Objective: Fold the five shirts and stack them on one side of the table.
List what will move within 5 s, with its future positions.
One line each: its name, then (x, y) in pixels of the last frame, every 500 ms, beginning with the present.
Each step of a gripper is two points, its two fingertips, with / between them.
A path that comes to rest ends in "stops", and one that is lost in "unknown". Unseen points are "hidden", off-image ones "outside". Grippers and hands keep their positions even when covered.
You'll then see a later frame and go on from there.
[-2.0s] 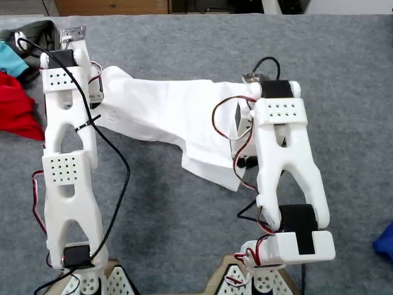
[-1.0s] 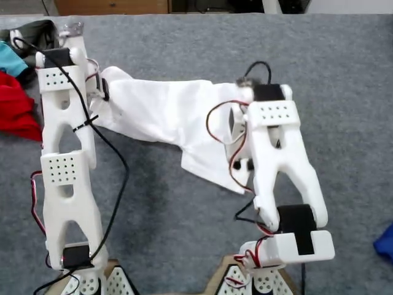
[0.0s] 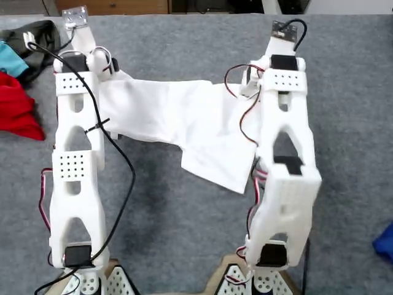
left gripper: (104, 74)/(117, 70) (106, 80)/(118, 77) (111, 81)/(114, 81) (111, 81)/(114, 81) (111, 81)/(114, 81) (109, 80)/(112, 80) (104, 78)/(110, 75) (99, 74)/(109, 69) (96, 73)/(109, 66) (93, 79)/(109, 76) (86, 80)/(101, 77)
right gripper: (263, 98)/(251, 96) (262, 96)/(249, 93) (262, 95)/(250, 93) (251, 98)/(241, 96) (245, 101)/(239, 100) (246, 105)/(242, 105) (248, 107)/(242, 106) (250, 105)/(242, 104) (249, 102)/(238, 101) (230, 86)/(217, 87) (237, 91)/(222, 96)

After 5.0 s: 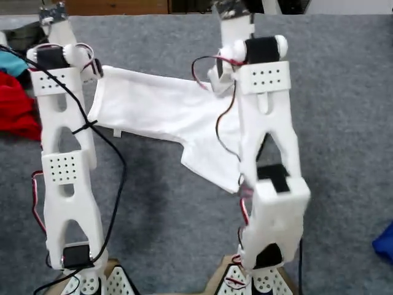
white shirt: (189, 118) (189, 118) (189, 118) (189, 118) (189, 118) (189, 118) (189, 118) (189, 118) (187, 114) stops
left gripper: (86, 80)/(101, 77) (79, 94)/(100, 91) (74, 125)/(99, 121) (69, 159)/(96, 154) (66, 162)/(91, 156) (66, 162)/(91, 156) (66, 162)/(91, 156) (66, 162)/(92, 156) (67, 163)/(92, 158) stops
right gripper: (237, 91)/(222, 96) (232, 147)/(218, 153) (225, 182)/(213, 190) (217, 183)/(207, 191) (213, 183)/(204, 191) (213, 179)/(204, 187) (215, 174)/(208, 180) (218, 167)/(215, 169) (227, 140)/(224, 143) (236, 114)/(233, 116) (243, 105)/(235, 111)

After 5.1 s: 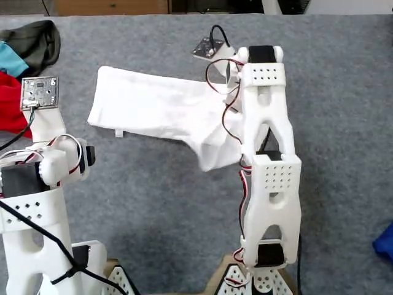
left gripper: (68, 164)/(93, 160) (68, 164)/(93, 160) (68, 164)/(93, 160) (68, 164)/(93, 160) (68, 164)/(93, 160) (68, 164)/(93, 160) (68, 164)/(93, 160) (68, 166)/(93, 162) (68, 166)/(93, 162) (68, 167)/(93, 163) (69, 142)/(93, 140)
right gripper: (244, 104)/(235, 111) (242, 108)/(231, 115) (219, 183)/(208, 190) (214, 183)/(206, 188) (209, 185)/(204, 188) (210, 180)/(206, 182) (223, 147)/(219, 150) (228, 116)/(225, 119) (228, 106)/(221, 109) (235, 104)/(225, 111) (261, 107)/(249, 112)

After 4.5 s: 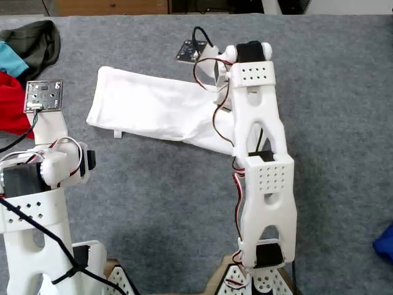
white shirt: (182, 112) (182, 112) (182, 112) (182, 112) (182, 112) (182, 112) (182, 112) (183, 114) (181, 116) (177, 114) (193, 115)
left gripper: (68, 167)/(93, 163) (69, 142)/(93, 140) (72, 120)/(94, 118) (83, 107)/(102, 106) (94, 93)/(110, 93) (98, 89)/(112, 89) (96, 96)/(109, 97) (100, 103)/(110, 105) (102, 107)/(108, 108) (98, 94)/(103, 94) (143, 92)/(147, 93)
right gripper: (235, 104)/(225, 111) (261, 107)/(249, 112) (282, 109)/(268, 113) (285, 109)/(272, 110) (287, 109)/(274, 108) (287, 109)/(274, 108) (287, 109)/(274, 108) (287, 109)/(274, 108) (287, 109)/(274, 108) (287, 109)/(274, 108) (291, 110)/(278, 108)

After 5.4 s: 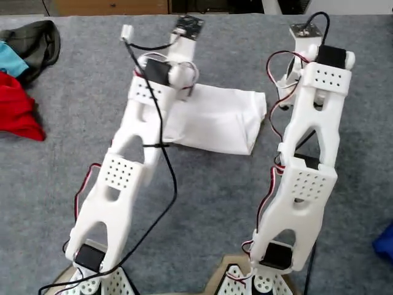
white shirt: (208, 115) (215, 116) (217, 117) stops
left gripper: (182, 94)/(186, 95) (213, 104)/(218, 106) (234, 112)/(238, 114) (242, 115)/(248, 117) (220, 103)/(230, 103) (198, 90)/(212, 89) (182, 96)/(196, 96) (211, 95)/(225, 95) (219, 94)/(230, 93) (220, 95)/(227, 94) (227, 102)/(231, 103)
right gripper: (295, 109)/(282, 108) (307, 107)/(295, 105) (322, 105)/(309, 102) (334, 104)/(321, 101) (335, 104)/(322, 100) (335, 103)/(322, 100) (328, 102)/(315, 99) stops

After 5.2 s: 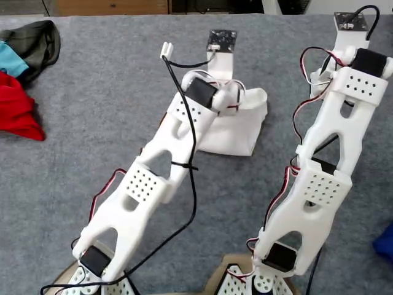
left gripper: (229, 106)/(233, 106) (247, 141)/(252, 143) (200, 124)/(215, 122) (153, 106)/(178, 101) (114, 94)/(146, 88) (105, 105)/(135, 104) (105, 110)/(133, 110) (106, 112)/(134, 113) (109, 118)/(137, 121) (113, 124)/(139, 127) (114, 125)/(140, 128)
right gripper: (327, 101)/(314, 99) (329, 102)/(316, 100) (296, 99)/(283, 100) (264, 97)/(251, 100) (237, 96)/(225, 101) (232, 101)/(221, 105) (232, 101)/(223, 104) (233, 99)/(227, 102) (234, 100)/(230, 102) (236, 116)/(232, 117) (247, 132)/(242, 134)

